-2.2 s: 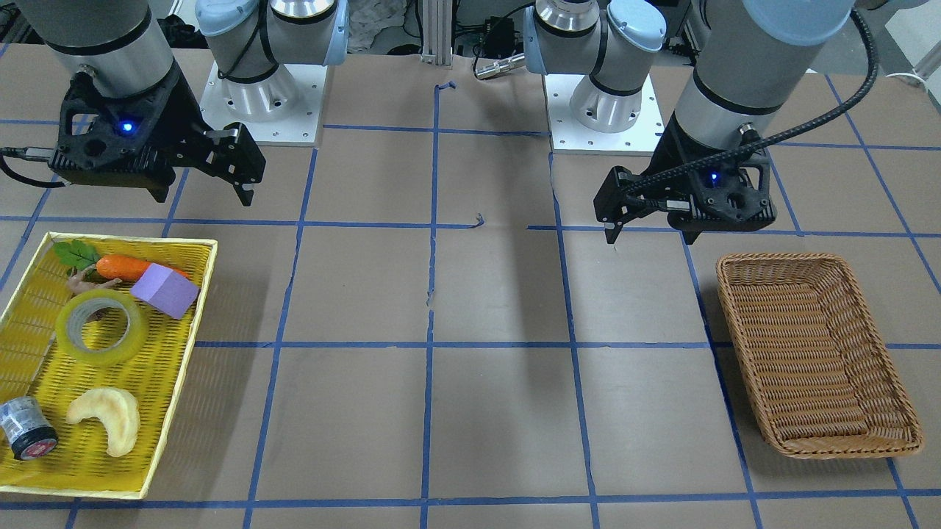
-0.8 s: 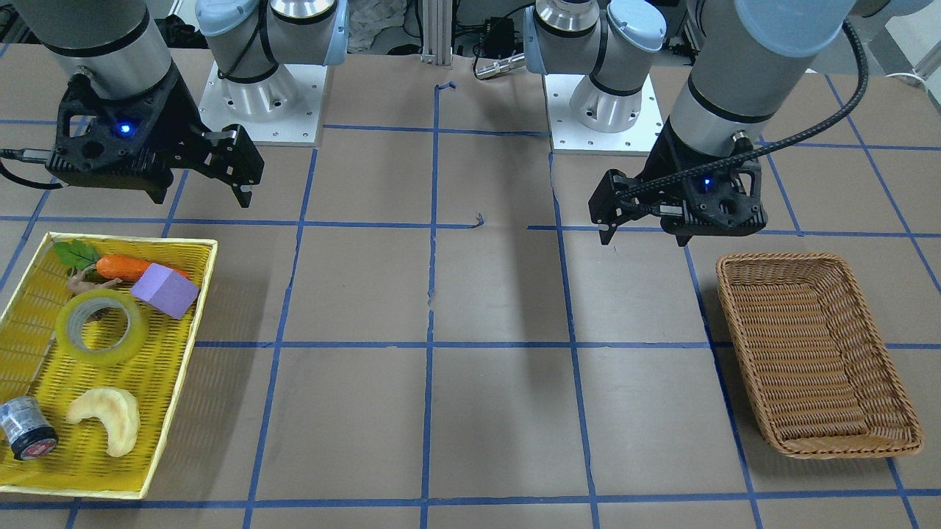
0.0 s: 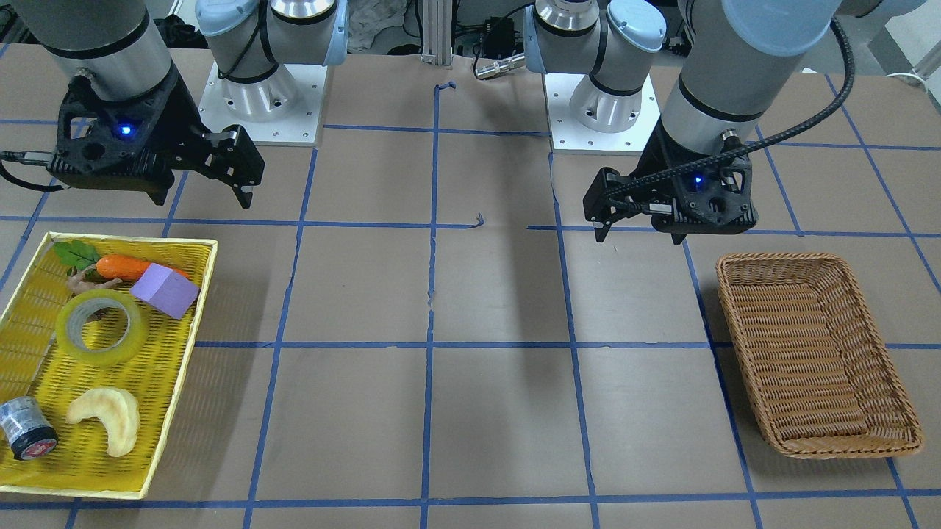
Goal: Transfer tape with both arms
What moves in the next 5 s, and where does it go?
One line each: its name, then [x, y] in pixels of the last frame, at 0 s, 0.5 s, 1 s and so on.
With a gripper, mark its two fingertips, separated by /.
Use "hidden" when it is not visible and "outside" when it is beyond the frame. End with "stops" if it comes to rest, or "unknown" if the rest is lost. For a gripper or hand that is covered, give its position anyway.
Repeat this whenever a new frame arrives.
yellow tape roll: [101, 328] [101, 328] [101, 328] [101, 328] [101, 328] [106, 332] [121, 349] [136, 365] [253, 382] [334, 395] [414, 408]
robot's right gripper: [246, 202]/[168, 199] [244, 202]/[167, 200] [194, 230]/[114, 227] [96, 293]/[20, 301] [91, 324]/[24, 335] [89, 332]/[52, 338] [66, 337]/[50, 339] [75, 367]/[57, 370] [242, 387]/[226, 389] [372, 417]/[358, 418] [413, 412]/[400, 414]

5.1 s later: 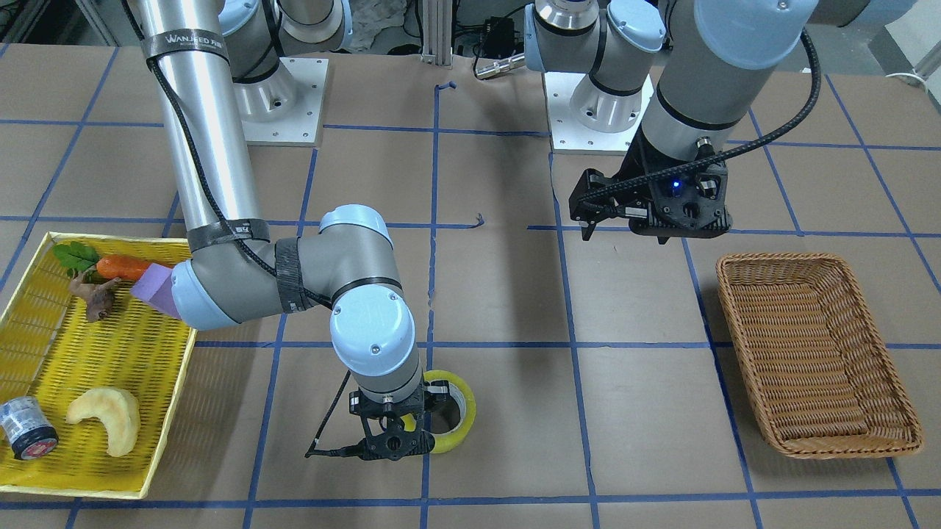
yellow tape roll: [438, 411] [438, 411] [437, 411] [437, 411] [437, 411] [437, 411] [437, 411] [440, 411] [466, 403] [540, 392] [649, 372]
robot's left gripper: [655, 239]/[587, 236] [654, 241]/[586, 239] [636, 268]/[568, 269] [570, 315]/[503, 316] [515, 364]/[454, 363] [500, 386]/[443, 386] [496, 410]/[440, 410] [489, 407]/[448, 407] [480, 400]/[467, 399] [569, 396]/[555, 397] [720, 374]/[706, 374]
robot's right gripper: [415, 411]/[400, 413] [428, 405]/[383, 411] [397, 344]/[329, 350] [288, 231]/[211, 234] [263, 188]/[187, 189] stops

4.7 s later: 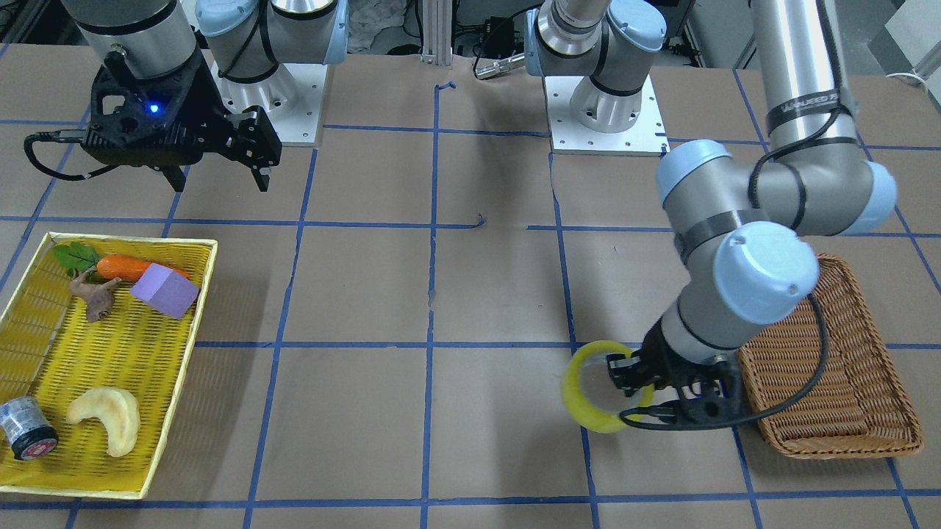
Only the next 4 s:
yellow tape roll: [607, 386] [685, 360] [762, 334] [801, 323] [800, 329] stops
robot's left gripper: [638, 390]/[624, 390] [776, 354]/[762, 353] [831, 324]/[818, 323] [822, 333]/[810, 333] [866, 342]/[829, 342] [855, 336]/[798, 340] [757, 304]/[699, 310] [663, 259]/[602, 259] [636, 224]/[571, 222]

